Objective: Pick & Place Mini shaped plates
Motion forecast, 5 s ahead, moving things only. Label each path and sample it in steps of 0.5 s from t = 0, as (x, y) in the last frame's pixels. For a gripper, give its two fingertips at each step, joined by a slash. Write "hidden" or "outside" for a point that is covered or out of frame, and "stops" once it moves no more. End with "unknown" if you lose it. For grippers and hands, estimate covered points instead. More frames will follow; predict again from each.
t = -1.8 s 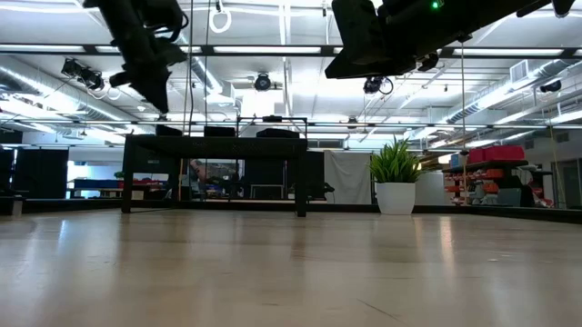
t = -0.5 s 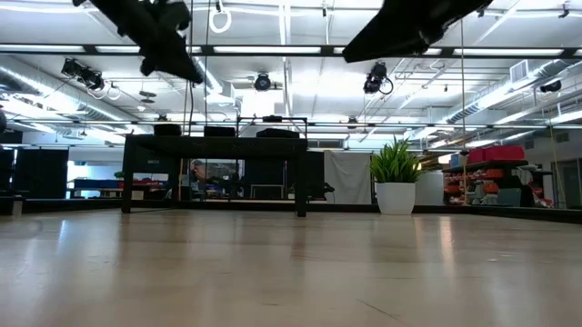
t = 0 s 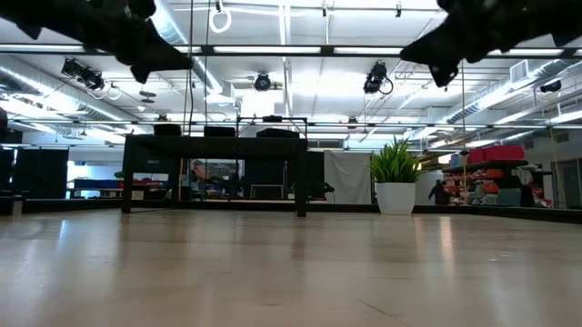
robot's left gripper: (193, 64)/(193, 64) (166, 58)/(166, 58) (158, 88)/(158, 87) (158, 87)/(158, 87) (158, 90)/(158, 89) (151, 84)/(150, 82) (156, 93)/(155, 93) stops
robot's right gripper: (399, 56)/(399, 57) (441, 60)/(441, 60) (446, 97)/(446, 97) (444, 101)/(444, 102) (443, 102)/(443, 103) (443, 102)/(443, 102) (443, 102)/(443, 103) (457, 63)/(457, 63) (469, 74)/(469, 74) (475, 70)/(475, 70) (464, 77)/(464, 77)

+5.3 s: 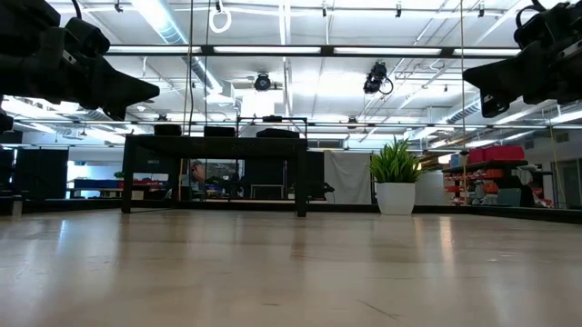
robot's left gripper: (157, 92)/(156, 91) (157, 92)/(156, 91) (157, 92)/(156, 91) (135, 71)/(134, 70) (130, 71)/(128, 70) (133, 59)/(132, 57) stops

